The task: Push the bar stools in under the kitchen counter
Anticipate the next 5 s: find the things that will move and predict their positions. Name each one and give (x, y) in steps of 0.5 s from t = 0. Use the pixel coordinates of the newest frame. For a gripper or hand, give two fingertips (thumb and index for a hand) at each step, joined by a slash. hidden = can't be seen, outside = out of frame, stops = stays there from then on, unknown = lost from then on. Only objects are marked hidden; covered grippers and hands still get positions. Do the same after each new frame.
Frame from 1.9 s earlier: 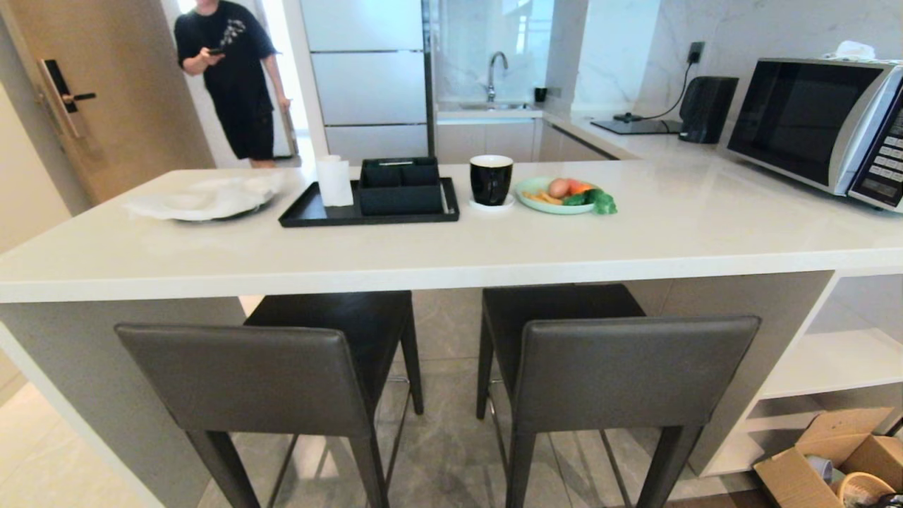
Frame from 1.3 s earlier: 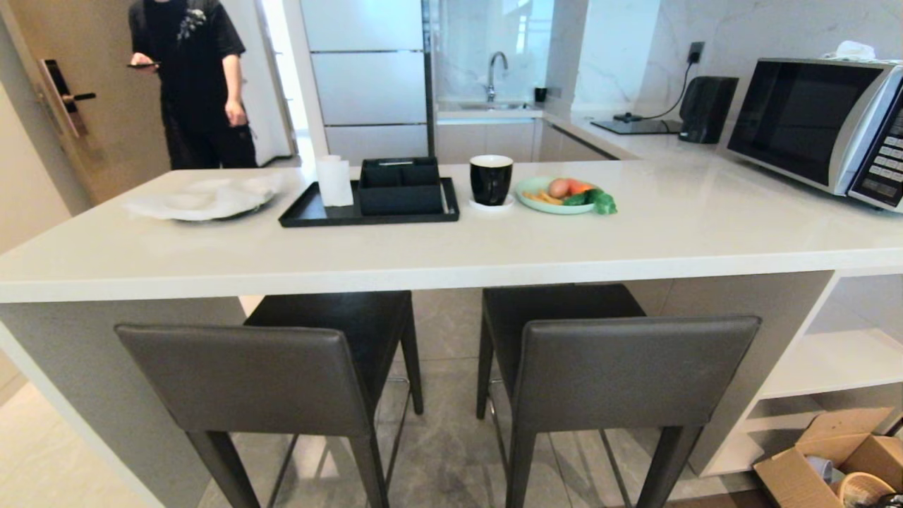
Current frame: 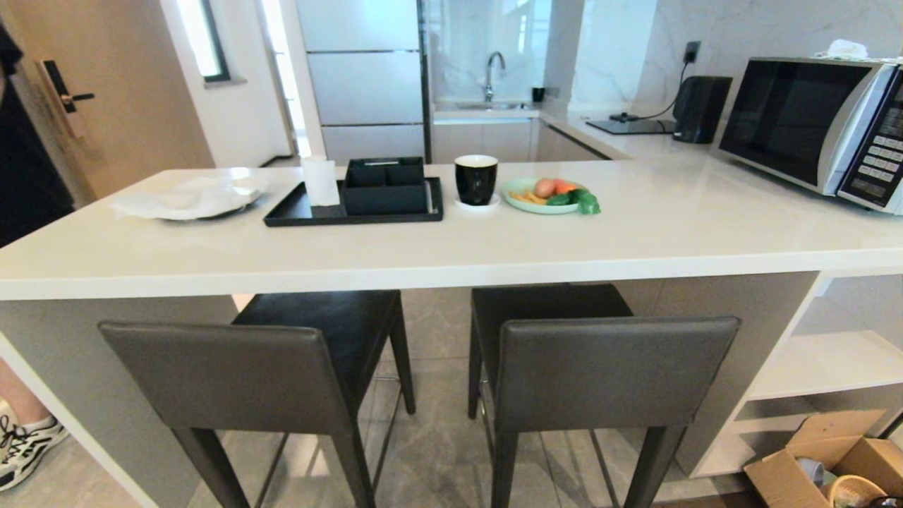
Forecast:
grey leather bar stool: (595, 382) (550, 385) (504, 388) (474, 386) (475, 377) (477, 368) (479, 344) (480, 331) (483, 343) (490, 363) (497, 381)

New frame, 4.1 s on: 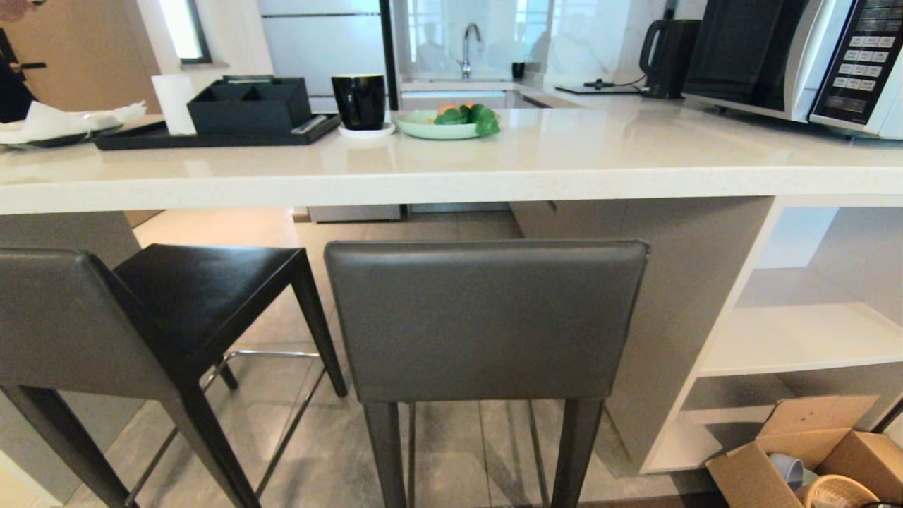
grey leather bar stool: (484, 347) (492, 368) (497, 381) stops
hand on the left: outside outside (73, 85)/(71, 94) (189, 35)/(192, 43) (222, 28)/(226, 35) (229, 30)/(233, 37) outside outside outside outside outside
robot's left gripper: outside outside outside outside outside outside outside outside outside outside (62, 416)/(108, 475)
robot's right gripper: outside outside outside outside outside outside outside outside outside outside (850, 493)/outside

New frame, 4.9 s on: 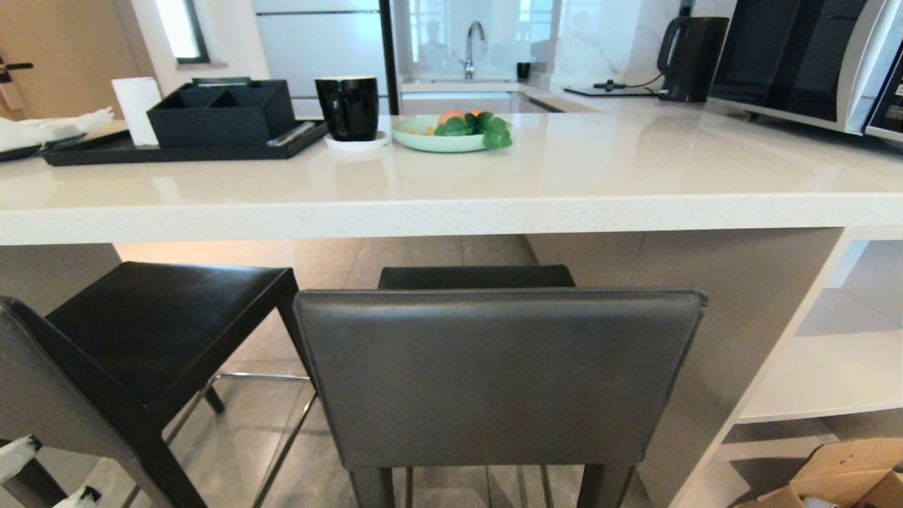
grey leather bar stool: (497, 381) (497, 381) (497, 381) (497, 381) (491, 378) (485, 375) (485, 375) (481, 378) stops
robot's left gripper: (46, 430)/(100, 486) (141, 387)/(169, 454) (211, 389)/(242, 448) (253, 353)/(290, 402) (284, 352)/(321, 399) (294, 337)/(333, 375) (286, 338)/(324, 374) (316, 318)/(349, 358) (345, 331)/(377, 376) stops
robot's right gripper: (859, 498)/outside (778, 418)/(822, 374) (758, 409)/(768, 358) (733, 415)/(735, 357) (689, 411)/(690, 350) (659, 405)/(661, 344) (650, 390)/(657, 338) (626, 397)/(628, 338) (613, 403)/(615, 341) (596, 387)/(605, 331) (586, 404)/(592, 344)

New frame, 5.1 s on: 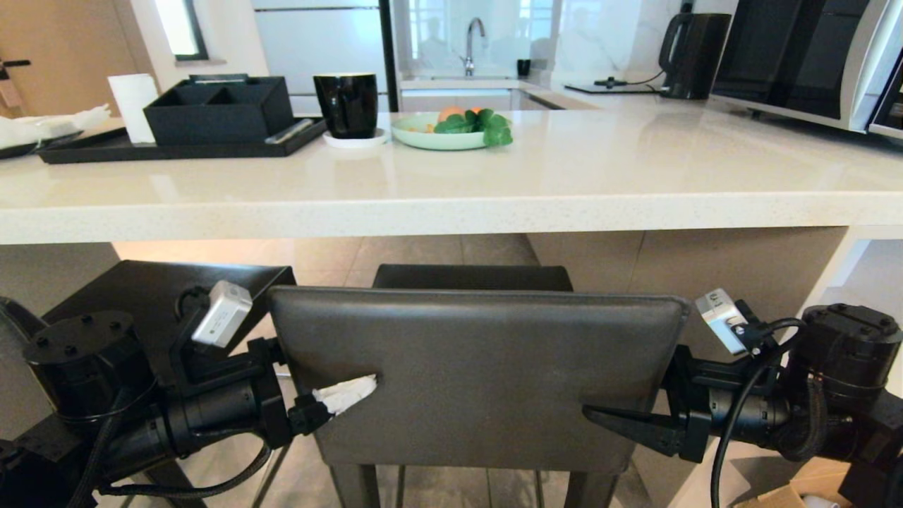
robot's left gripper: (346, 330)/(378, 377) (352, 332)/(384, 381) (354, 334)/(385, 382) (354, 334)/(385, 383) (357, 340)/(388, 392) (356, 341)/(388, 393) (341, 340)/(374, 387) (289, 360)/(323, 404) (231, 357)/(259, 401) (141, 376)/(170, 428) (9, 408)/(91, 414)
robot's right gripper: (585, 405)/(592, 345) (583, 404)/(590, 344) (580, 399)/(590, 342) (581, 402)/(591, 344) (584, 410)/(595, 350) (586, 413)/(596, 353) (597, 405)/(609, 349) (640, 399)/(652, 349) (686, 400)/(702, 354) (764, 343)/(799, 326) (849, 348)/outside

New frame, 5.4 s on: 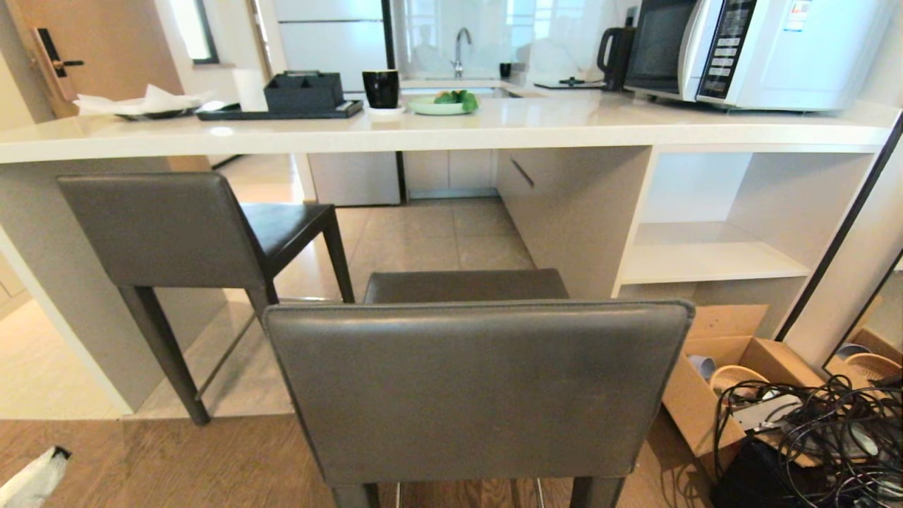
robot's left gripper: outside/(70, 438) outside outside outside outside outside outside outside outside outside outside

